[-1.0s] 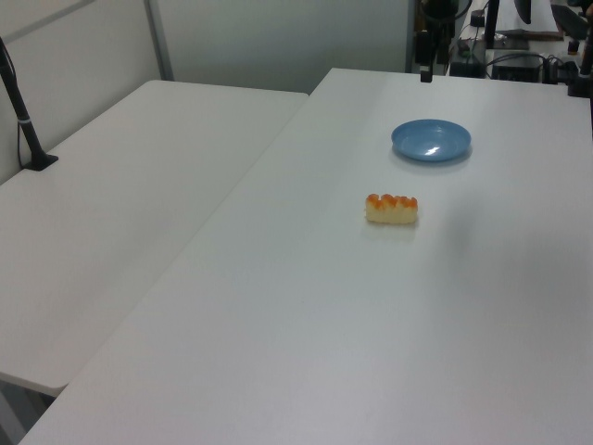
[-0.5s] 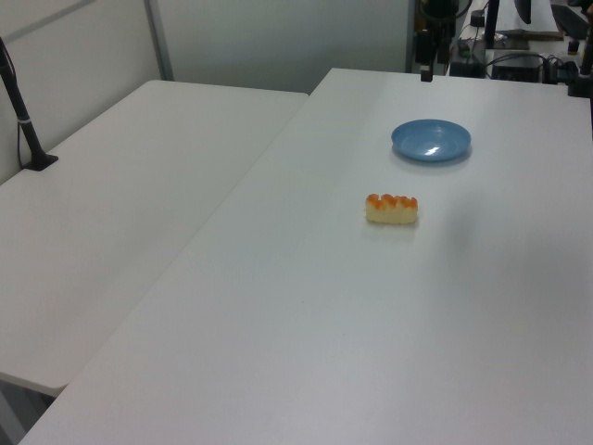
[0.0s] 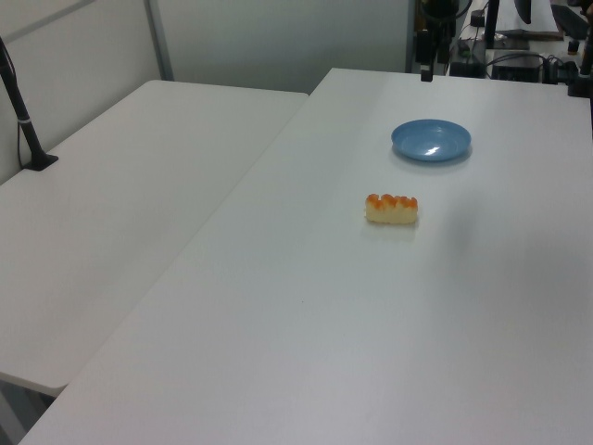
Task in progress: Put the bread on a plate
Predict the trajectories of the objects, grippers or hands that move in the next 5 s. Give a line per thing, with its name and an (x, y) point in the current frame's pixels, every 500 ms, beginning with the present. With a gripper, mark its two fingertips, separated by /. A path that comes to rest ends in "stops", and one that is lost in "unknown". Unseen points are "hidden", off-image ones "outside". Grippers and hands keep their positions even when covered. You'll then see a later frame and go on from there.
golden bread roll: (391, 210) (391, 210) (391, 210) (391, 210) (391, 210) (391, 210) (390, 210) (391, 196) (399, 150) (411, 99) (431, 74)
gripper: (442, 65)/(427, 82) (442, 65)/(427, 83) (439, 71)/(425, 89) (420, 100)/(408, 120) (396, 154)/(386, 178) (397, 191)/(392, 218) (400, 201)/(397, 226) (394, 209)/(393, 216) (406, 152)/(405, 159) (419, 100)/(416, 106) (439, 79)/(435, 85)

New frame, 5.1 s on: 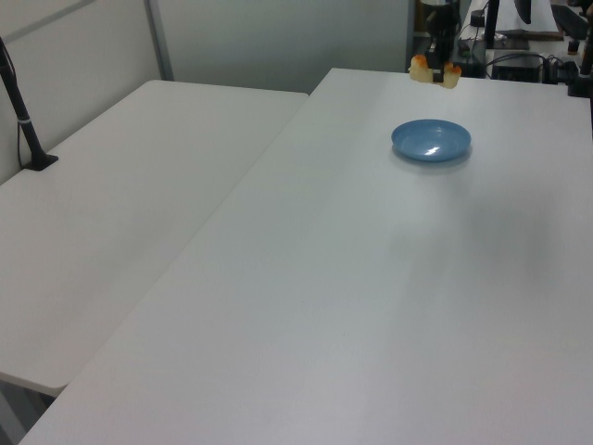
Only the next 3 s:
golden bread roll: (435, 71) (429, 96) (418, 128) (419, 140) stops
gripper: (441, 77)/(438, 83) (436, 103)/(432, 110) (426, 127)/(418, 140) (429, 121)/(415, 141) (428, 78)/(409, 95) stops

